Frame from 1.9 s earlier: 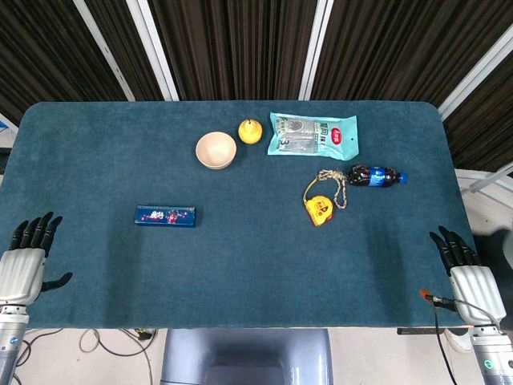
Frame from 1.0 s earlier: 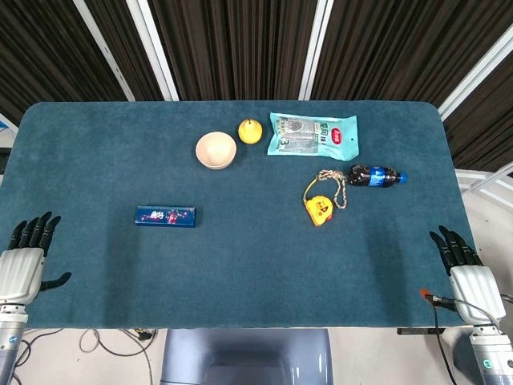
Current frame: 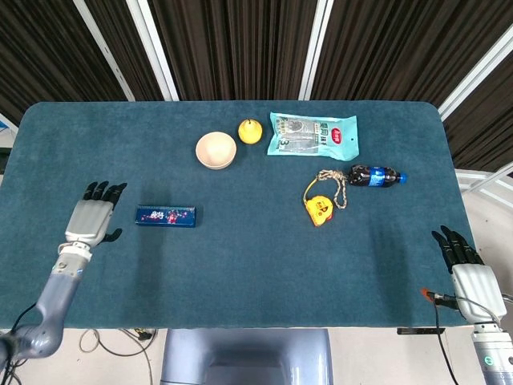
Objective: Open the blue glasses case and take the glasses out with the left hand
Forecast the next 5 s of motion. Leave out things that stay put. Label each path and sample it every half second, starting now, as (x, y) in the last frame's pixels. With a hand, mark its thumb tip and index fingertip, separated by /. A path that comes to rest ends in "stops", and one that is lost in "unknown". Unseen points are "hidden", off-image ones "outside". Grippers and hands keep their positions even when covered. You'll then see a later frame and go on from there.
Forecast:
blue glasses case: (166, 217) (166, 217) (166, 217) (166, 216) (167, 216) (167, 215) (168, 208) (169, 205) (169, 205) (168, 205) (161, 214)
left hand: (121, 230)/(126, 184) (137, 228)/(144, 185) (144, 226)/(151, 187) (145, 224)/(153, 188) (146, 223)/(154, 188) (149, 218)/(157, 183) (151, 198)/(156, 166) (146, 203)/(150, 167) (139, 225)/(146, 190) (134, 241)/(143, 211) (135, 255)/(143, 231)

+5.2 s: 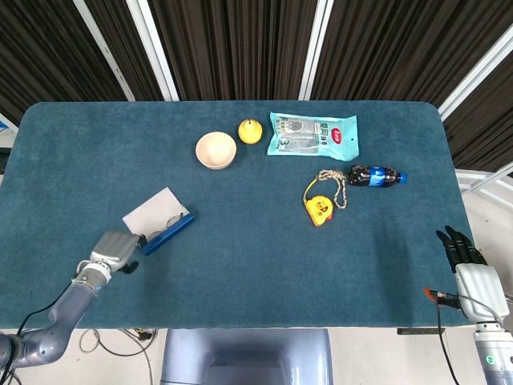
blue glasses case: (158, 221) (165, 241) (168, 245) (168, 245) (167, 250) (170, 260) (175, 265) stops
thin-framed glasses: (165, 229) (176, 239) (179, 241) (179, 241) (177, 243) (175, 247) stops
left hand: (137, 263)/(144, 241) (171, 279)/(180, 258) (183, 244)/(196, 214) (170, 235)/(186, 204) (154, 242)/(168, 211) (136, 255)/(151, 224) (137, 259)/(149, 232) (156, 248)/(164, 229) (172, 244)/(178, 232) stops

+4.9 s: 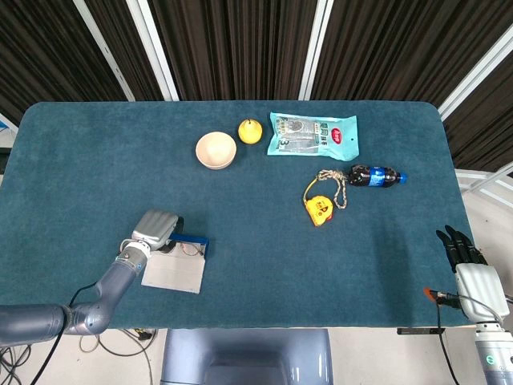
blue glasses case: (176, 261) (176, 261) (174, 259) (161, 246) (144, 237) (143, 237) (141, 237) (140, 238) (140, 235) stops
thin-framed glasses: (178, 248) (178, 248) (176, 245) (164, 233) (146, 225) (146, 225) (143, 227) (143, 227) (141, 226) stops
left hand: (176, 243)/(180, 233) (176, 243)/(180, 233) (173, 241)/(178, 230) (159, 229)/(163, 217) (141, 221)/(145, 209) (140, 221)/(145, 209) (138, 220)/(142, 209) (137, 220)/(141, 209) (135, 218)/(139, 206) stops

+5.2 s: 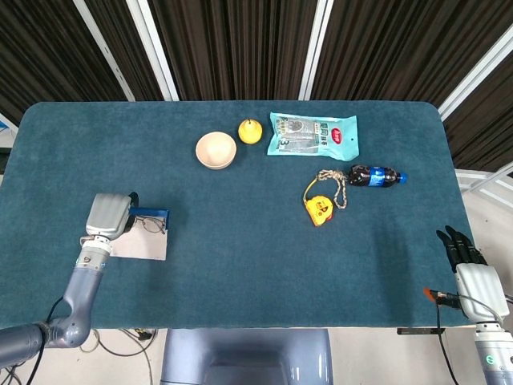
blue glasses case: (139, 232) (136, 229) (136, 226) (134, 223) stops
thin-framed glasses: (140, 224) (138, 222) (140, 253) (141, 253) (141, 253) (141, 253) (141, 253) (141, 253) (141, 252) (143, 251) (162, 248)
left hand: (133, 217)/(136, 205) (130, 216)/(132, 203) (128, 212)/(130, 201) (124, 211)/(124, 196) (129, 227)/(129, 209) (137, 251)/(139, 241) (137, 253)/(138, 245) (139, 252)/(139, 245) (139, 251)/(139, 244) (141, 250)/(141, 243) (159, 247)/(160, 241)

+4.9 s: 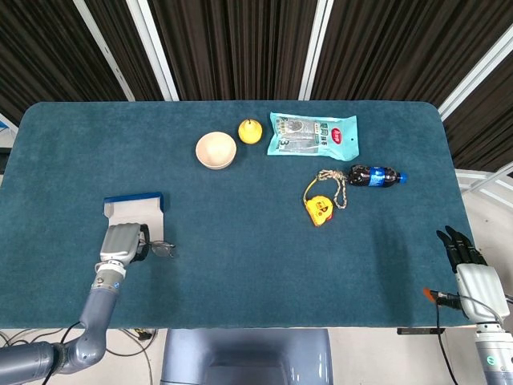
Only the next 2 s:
thin-framed glasses: (151, 248) (189, 247) (211, 244) stops
left hand: (147, 247)/(148, 241) (186, 245)/(187, 239) (203, 242)/(204, 231) (160, 250)/(160, 217) (91, 266)/(89, 213)

